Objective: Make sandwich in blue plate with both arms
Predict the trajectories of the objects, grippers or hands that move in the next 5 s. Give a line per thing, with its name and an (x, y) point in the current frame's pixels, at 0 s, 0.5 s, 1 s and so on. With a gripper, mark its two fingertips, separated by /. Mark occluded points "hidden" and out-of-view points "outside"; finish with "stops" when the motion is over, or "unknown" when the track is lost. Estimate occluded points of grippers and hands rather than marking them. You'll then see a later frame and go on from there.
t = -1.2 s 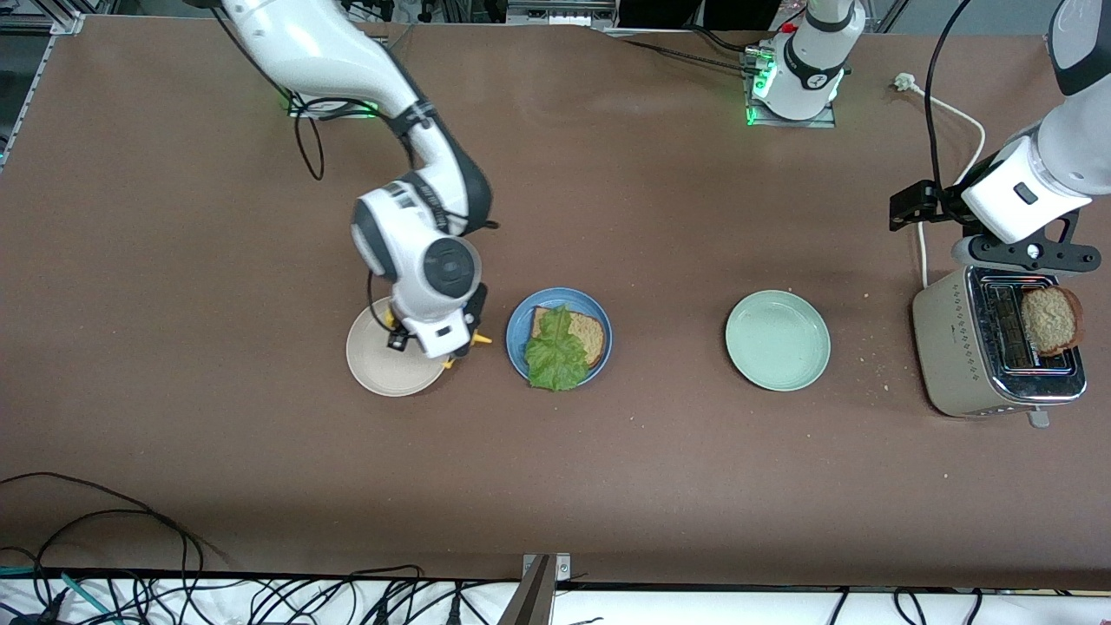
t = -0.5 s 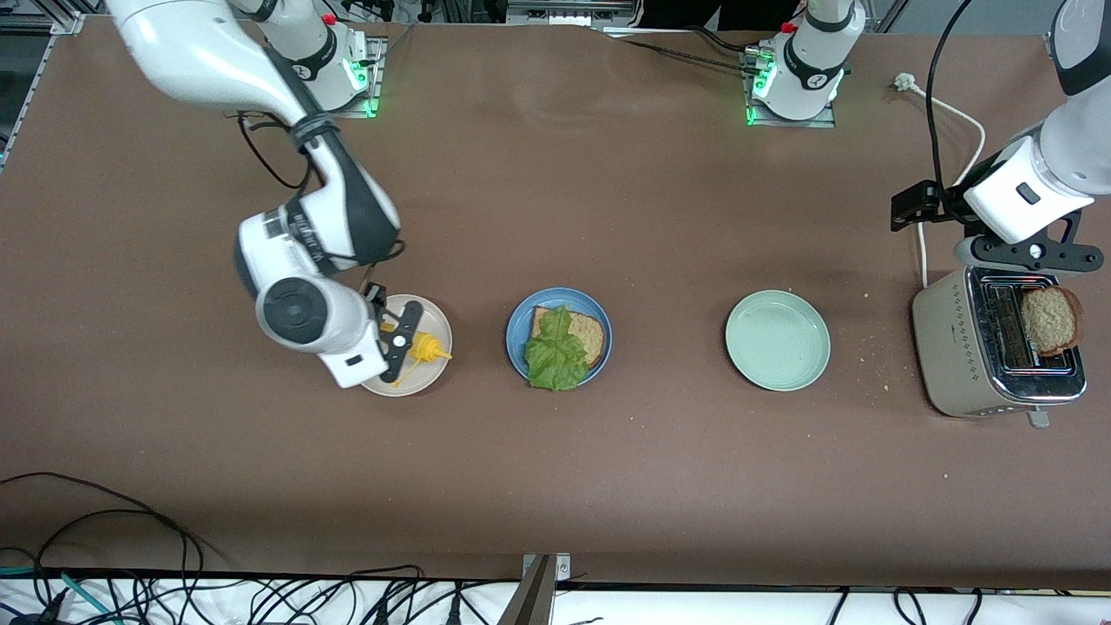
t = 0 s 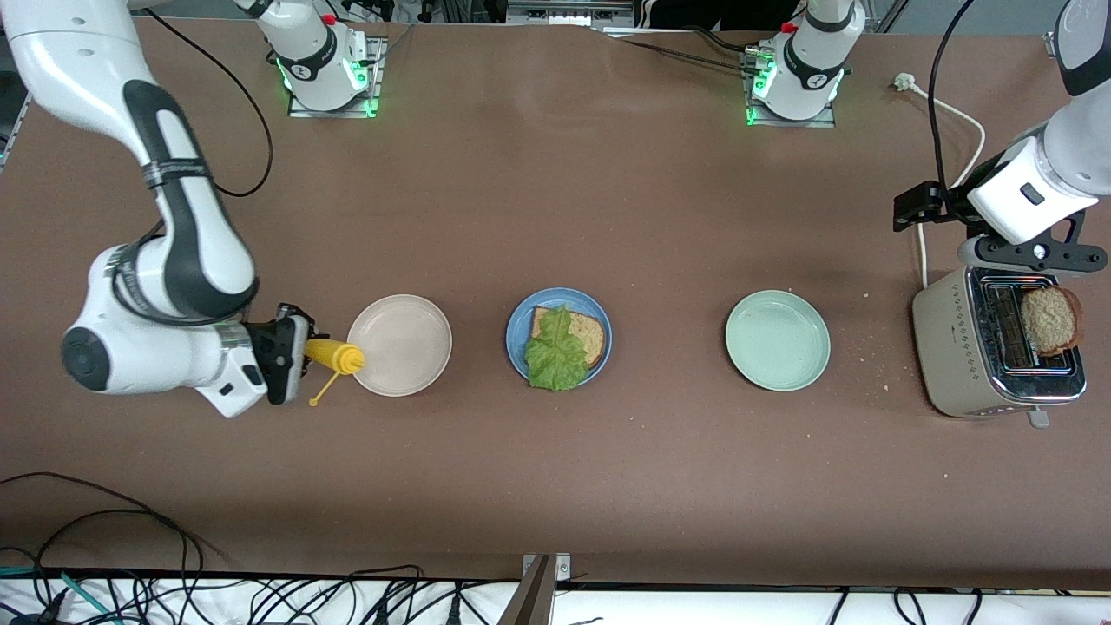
yellow mustard bottle: (332, 354) (310, 356) (307, 357) (309, 364) stops
toasted bread slice: (1050, 319) (1050, 319) (1050, 319) (1050, 319) (1050, 319) (1050, 319) (1050, 319) (1045, 316) (1069, 296) (994, 283) (830, 281)
robot's left gripper: (894, 223)/(961, 230) (893, 223)/(960, 230) (897, 227)/(963, 233) (964, 253)/(1030, 256) (1018, 307)/(1076, 313) (1044, 313)/(1103, 319) (1036, 313)/(1079, 317) (1045, 313)/(1052, 313) (1089, 288)/(1095, 289) (1042, 270)/(1049, 273) (838, 258)/(841, 261)
robot's right gripper: (319, 353)/(322, 337) (313, 359)/(313, 344) (323, 364)/(321, 350) (330, 374)/(329, 360) (321, 390)/(321, 351) (306, 392)/(305, 346) (262, 387)/(261, 340) (216, 384)/(219, 335) (181, 371)/(196, 321) (166, 352)/(197, 306) (176, 343)/(219, 307)

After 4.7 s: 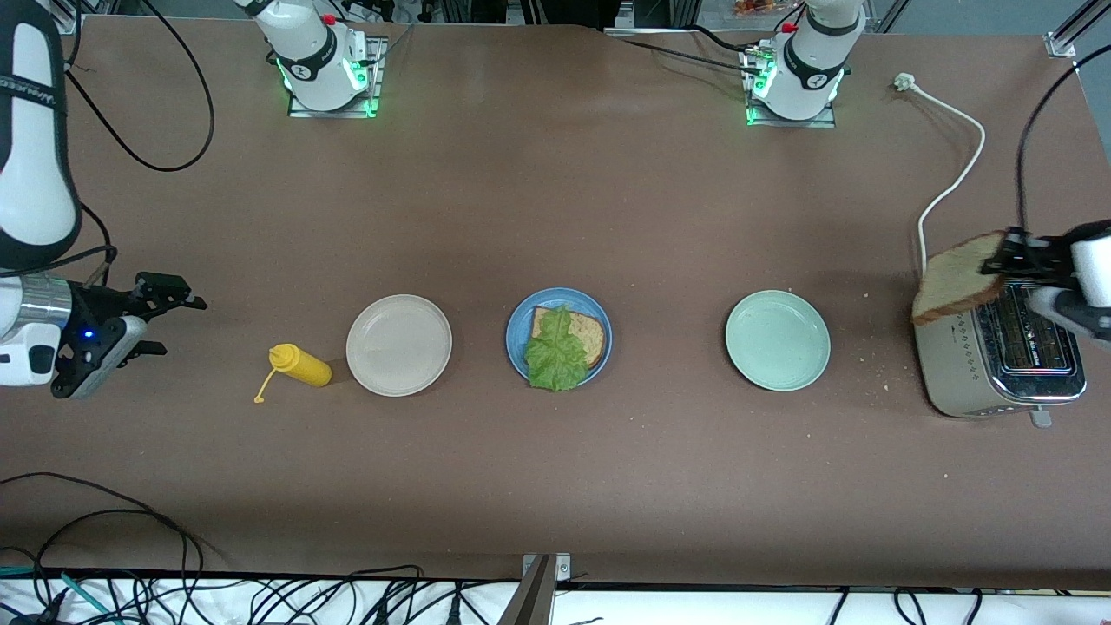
toasted bread slice: (960, 278) (751, 284) (586, 293) (570, 315) (559, 330) stops
robot's left gripper: (978, 265)/(984, 268) (742, 265)/(745, 269) (584, 298)/(586, 300) (566, 319)/(569, 322) (589, 327)/(607, 351) (622, 321)/(648, 353) (713, 282)/(757, 317) (827, 231)/(893, 255) (861, 213)/(928, 231) (871, 210)/(940, 226) (870, 208)/(939, 225)
robot's right gripper: (164, 347)/(202, 305) (176, 339)/(222, 308) (183, 330)/(238, 307) (122, 313)/(189, 299) (92, 300)/(165, 289) (87, 300)/(161, 289) (98, 268)/(170, 262) (131, 255)/(200, 249) (117, 238)/(187, 231) (90, 225)/(164, 222) (63, 224)/(138, 224)

